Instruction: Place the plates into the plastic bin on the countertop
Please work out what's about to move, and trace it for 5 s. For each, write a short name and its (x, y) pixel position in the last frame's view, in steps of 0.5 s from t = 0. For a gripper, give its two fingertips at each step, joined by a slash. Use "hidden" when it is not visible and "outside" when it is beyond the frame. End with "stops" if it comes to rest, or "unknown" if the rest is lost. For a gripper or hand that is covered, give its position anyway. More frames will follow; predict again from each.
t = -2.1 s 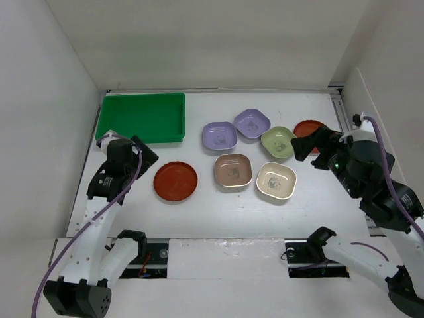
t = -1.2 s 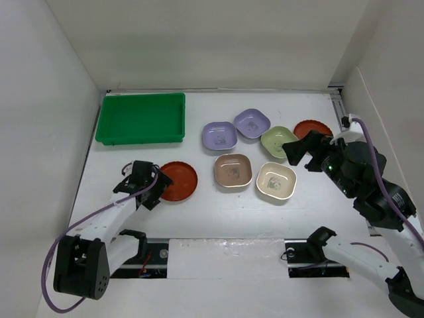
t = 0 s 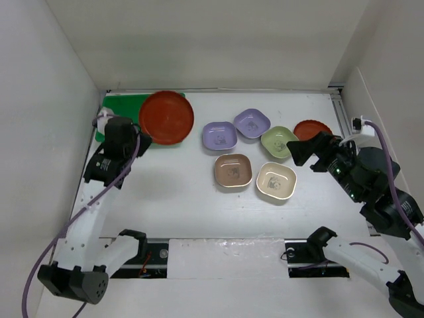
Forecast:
red round plate: (166, 118) (153, 100) (149, 113) (150, 118) stops
red round plate: (313, 136) (313, 136) (313, 136) (313, 136) (313, 136) (313, 136) (313, 133) (315, 124) (255, 85) (186, 107) (178, 114)
robot's left gripper: (149, 137)/(149, 136) (138, 116)/(139, 115) (133, 124)/(139, 115) (131, 113)/(145, 94) (127, 115)/(146, 98) (134, 118)/(153, 103) (133, 118)/(153, 103) (138, 117)/(157, 103) (155, 121)/(171, 110) (152, 126)/(166, 117) (158, 122)/(159, 122)
robot's right gripper: (288, 140)/(310, 143) (276, 140)/(297, 141) (275, 140)/(296, 141) (311, 129)/(327, 145) (325, 141)/(334, 158) (326, 141)/(331, 151) (328, 148)/(328, 148) (329, 139)/(329, 139) (279, 90)/(279, 90) (210, 108)/(210, 108) (200, 115)/(200, 115)

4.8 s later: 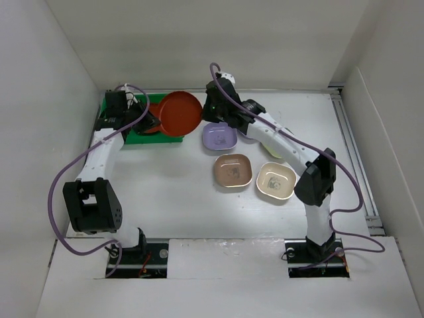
red round plate: (179, 114) (178, 114) (162, 101) (152, 111) (150, 117) stops
brown square plate: (233, 170) (233, 170) (233, 170) (233, 170) (233, 170) (233, 170) (232, 170) (227, 167) (223, 156) (218, 142) (168, 116)
robot's left gripper: (157, 123)/(159, 121) (156, 121)/(157, 120) (142, 111)/(143, 110) (134, 120)/(135, 120) (125, 128)/(138, 115) (121, 99)/(140, 82) (122, 124)/(143, 108) (137, 125)/(159, 112) (189, 146)/(210, 143) (197, 139)/(198, 139) (142, 109)/(143, 108)
robot's right gripper: (202, 114)/(202, 114) (192, 119)/(204, 121) (209, 127)/(226, 131) (244, 120)/(261, 125) (252, 123)/(269, 128) (242, 146)/(259, 150) (243, 166)/(253, 168) (244, 169)/(244, 169) (240, 150)/(240, 150) (234, 143)/(251, 145) (250, 146)/(268, 150)

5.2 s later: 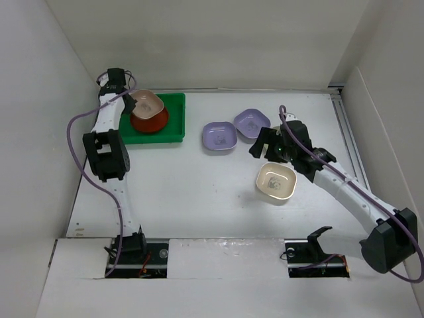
brown square plate: (146, 104) (148, 114) (148, 114) (148, 114) (148, 114) (148, 114) (148, 114) (148, 114) (148, 114) (148, 114) hidden
purple square plate: (219, 136) (219, 136) (219, 136) (219, 136) (219, 136) (216, 129) (191, 101) (145, 91) (153, 110) (151, 112) (150, 113)
robot's left gripper: (130, 111)/(131, 110) (126, 117)/(143, 103) (204, 106)/(227, 101) (196, 127)/(216, 125) (201, 143)/(207, 142) (200, 138)/(201, 138) (159, 101)/(160, 100) (132, 104)/(133, 103) (142, 122)/(143, 121) (136, 119)/(142, 112) (158, 100)/(177, 86)
robot's right gripper: (250, 150)/(268, 153) (250, 151)/(267, 153) (256, 145)/(274, 148) (260, 143)/(277, 147) (262, 143)/(279, 146) (262, 143)/(279, 146) (258, 144)/(275, 146) (254, 148)/(270, 151) (254, 148)/(270, 151) (253, 149)/(268, 152) (256, 147)/(272, 150)

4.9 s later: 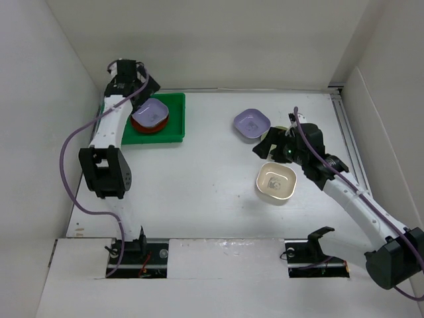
purple square plate: (252, 123) (252, 123) (251, 123) (246, 123) (219, 112) (151, 88) (152, 97) (150, 113) stops
green square plate: (280, 142) (280, 142) (280, 142) (280, 142) (280, 142) (280, 142) (280, 142) (280, 142) (280, 142) (280, 139) (267, 129)
robot's left gripper: (141, 106)/(157, 90) (224, 119)/(245, 115) (220, 127)/(239, 122) (230, 125)/(232, 125) (204, 108)/(205, 107) (133, 98)/(134, 97) (134, 104)/(135, 103) (122, 111)/(138, 97) (169, 80)/(194, 72) (186, 98)/(210, 94) (195, 105)/(217, 103)
robot's right gripper: (254, 149)/(270, 151) (281, 135)/(297, 142) (282, 142)/(298, 148) (282, 143)/(297, 149) (279, 147)/(294, 151) (273, 150)/(288, 153) (273, 151)/(287, 154) (273, 149)/(288, 154) (291, 148)/(304, 160) (294, 143)/(301, 150) (287, 135)/(287, 135)

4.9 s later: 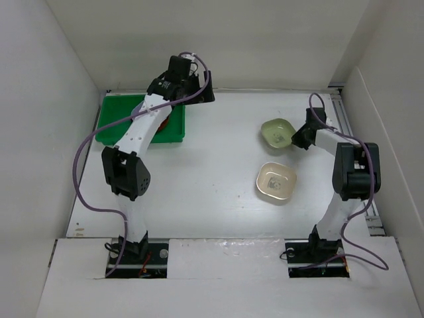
green square plate: (279, 133) (229, 115) (222, 122) (216, 116) (152, 99) (148, 110) (148, 106) (148, 111) stops
cream square plate: (276, 181) (276, 181) (276, 181) (276, 181) (276, 181) (276, 181) (276, 181) (276, 181) (276, 181) (276, 181) (273, 169)
robot's left gripper: (191, 101)/(214, 99) (198, 113)/(220, 112) (207, 114)/(208, 114) (202, 113)/(203, 113) (142, 102)/(142, 102) (127, 113)/(128, 113) (130, 105)/(130, 104) (124, 113)/(134, 102) (122, 87)/(139, 70) (195, 112)/(217, 105) (205, 110)/(228, 107)
robot's right gripper: (293, 142)/(293, 142) (248, 118)/(248, 118) (240, 123)/(240, 123) (241, 114)/(259, 121) (262, 130)/(279, 138) (256, 138)/(273, 144) (255, 141)/(272, 146) (254, 141)/(270, 146) (274, 156)/(291, 167) (289, 170)/(302, 182) (290, 178)/(290, 178)

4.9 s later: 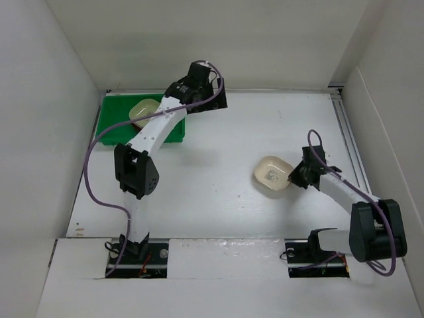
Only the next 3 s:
cream square plate: (274, 173) (262, 134) (252, 133) (185, 101) (172, 105) (160, 109) (148, 113)
robot's left gripper: (203, 110)/(226, 106) (227, 131)/(249, 136) (235, 129)/(236, 129) (168, 106)/(170, 105) (129, 108)/(130, 107) (128, 115)/(137, 102) (116, 104)/(136, 85)
robot's right gripper: (290, 180)/(290, 180) (278, 138)/(278, 138) (268, 137)/(275, 140) (267, 142)/(280, 148) (262, 146)/(275, 152) (261, 146)/(275, 151) (272, 130)/(293, 136)

